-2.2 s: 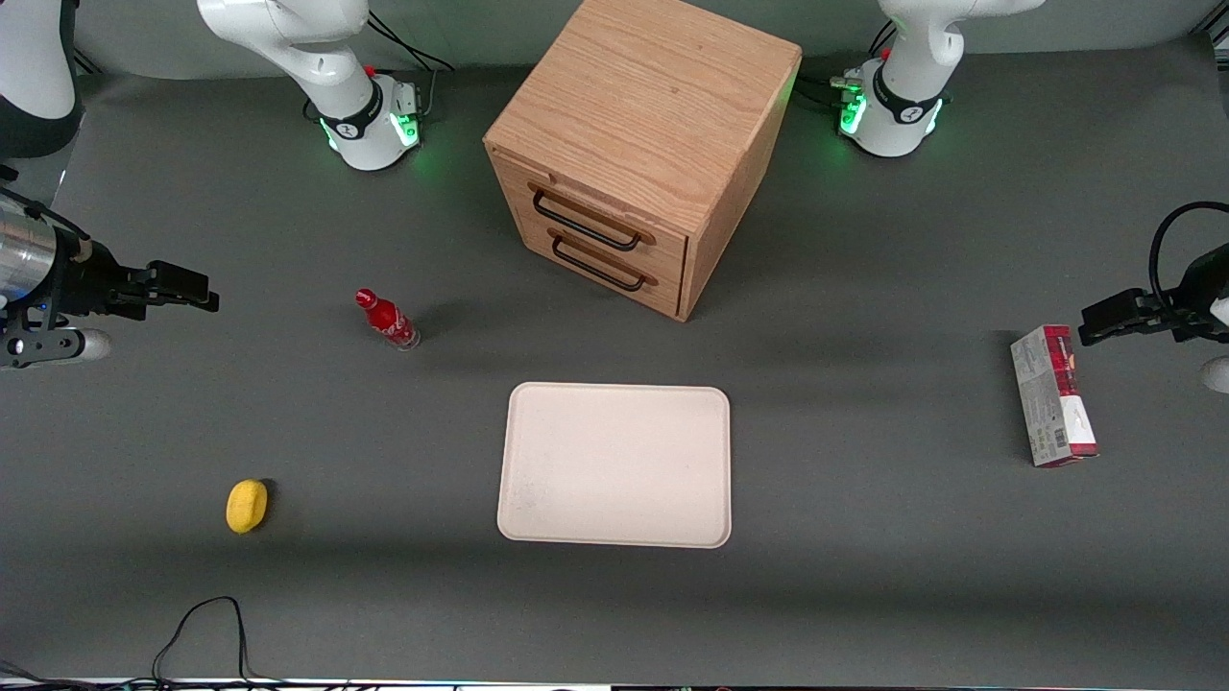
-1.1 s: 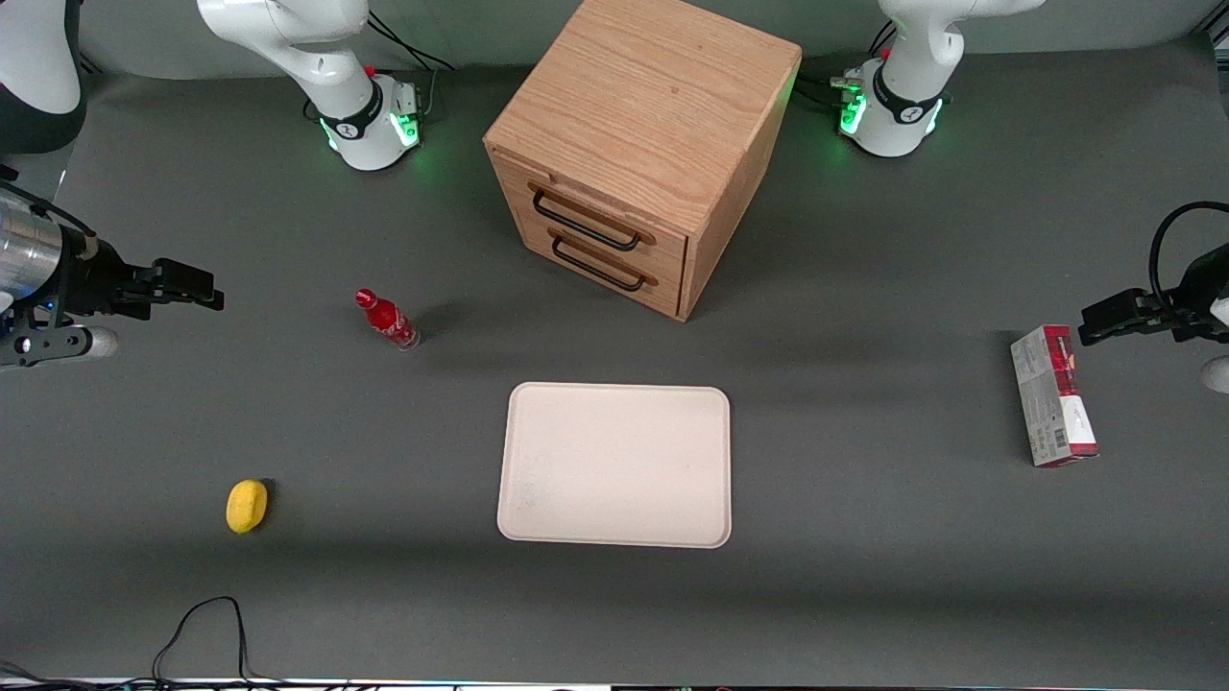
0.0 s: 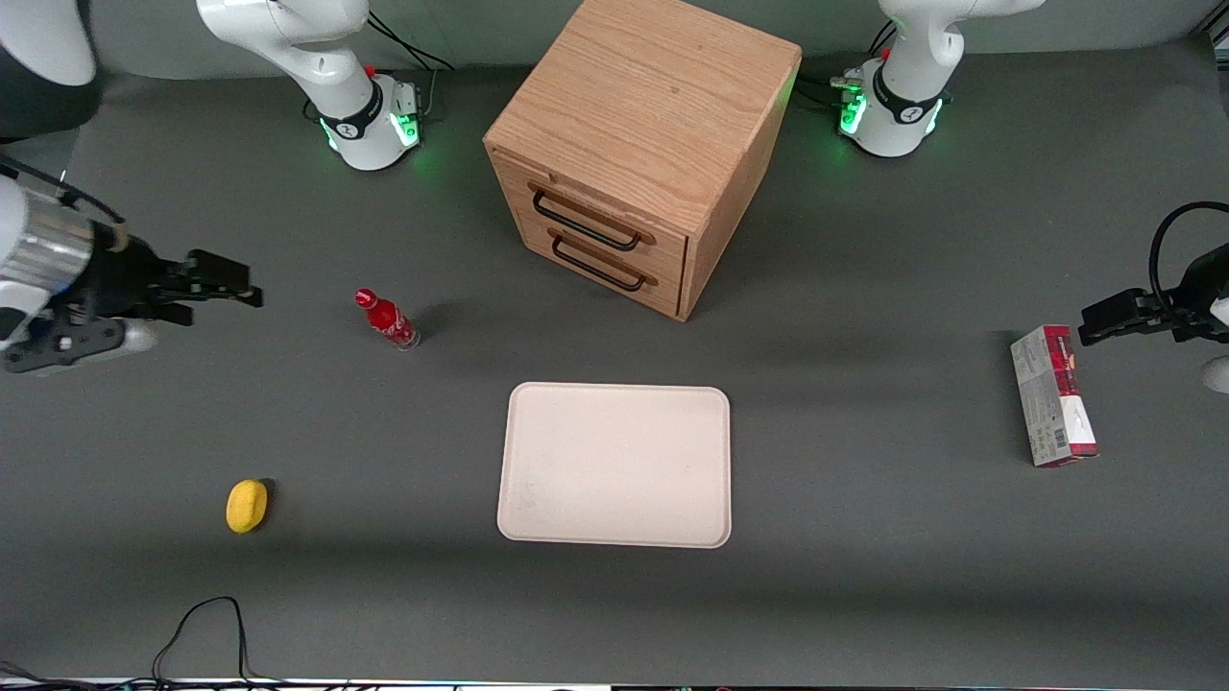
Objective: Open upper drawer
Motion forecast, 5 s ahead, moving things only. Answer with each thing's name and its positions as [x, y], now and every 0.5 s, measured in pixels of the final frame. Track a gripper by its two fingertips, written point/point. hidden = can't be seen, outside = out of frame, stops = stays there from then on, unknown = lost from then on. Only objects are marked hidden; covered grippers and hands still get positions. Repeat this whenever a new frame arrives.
gripper: [195, 317]/[259, 300] [338, 309]/[396, 270] [446, 304]/[483, 252] [498, 287]/[526, 231] [540, 266]/[565, 209] [541, 266]/[566, 210] [552, 268]/[576, 214] [558, 269]/[583, 216] [559, 273]/[584, 220] [556, 284]/[580, 231] [550, 292]/[574, 239]

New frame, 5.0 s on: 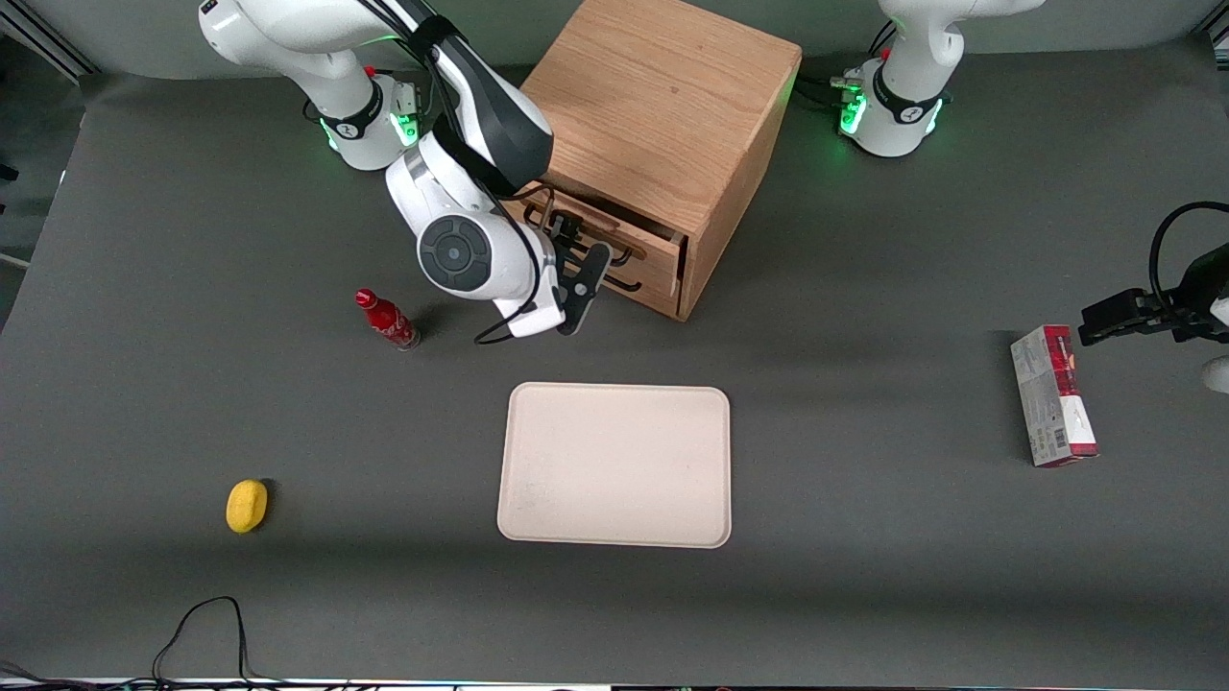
wooden upper drawer: [624, 165] [617, 176] [606, 194] [596, 210] [588, 223] [578, 239] [566, 255] [558, 269] [549, 283] [543, 289] [540, 291]
gripper: [551, 291]/[575, 238] [544, 302]/[568, 249] [529, 320]/[555, 268] [515, 335]/[543, 284] [503, 349]/[533, 299] [493, 370]/[524, 321] [479, 389]/[512, 341] [469, 404]/[503, 357] [457, 419]/[492, 373] [452, 426]/[488, 380] [444, 432]/[480, 386]

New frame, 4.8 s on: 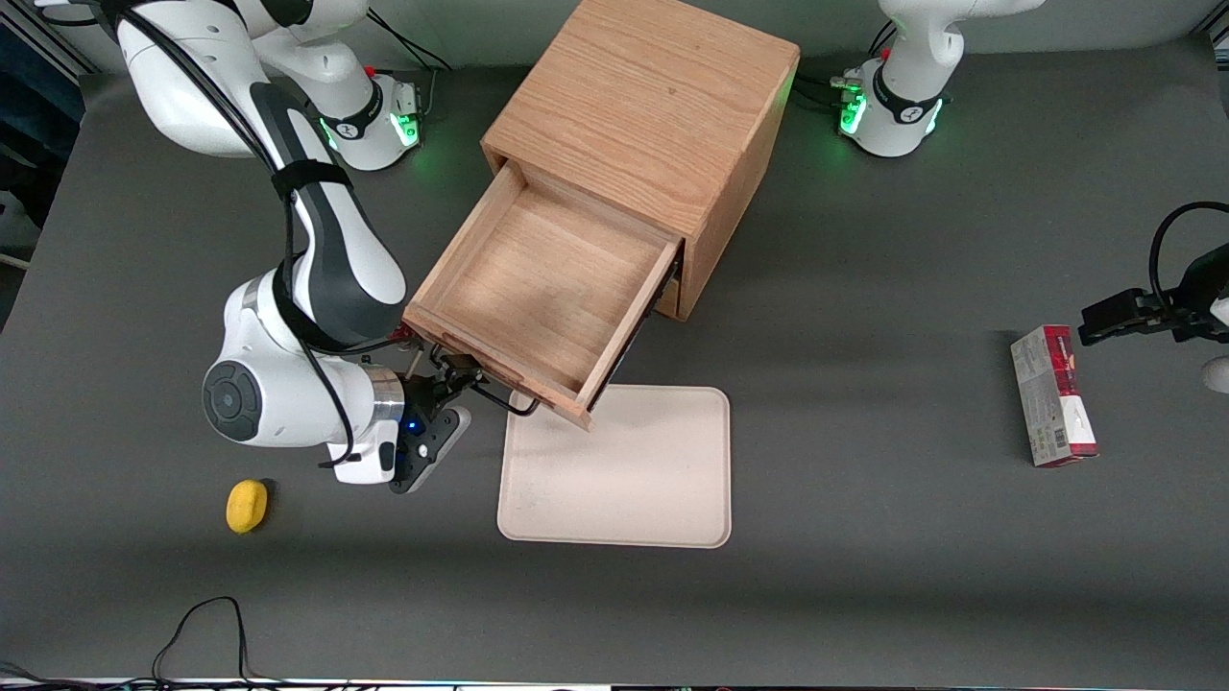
gripper: [447, 429]/[483, 383] [442, 432]/[479, 386] [445, 431]/[481, 383] [450, 430]/[487, 382] [460, 422]/[496, 371] [418, 418]/[460, 370] [342, 386]/[398, 345] [275, 362]/[338, 345] [239, 343]/[304, 331] [218, 296]/[282, 284] [202, 254]/[267, 242]

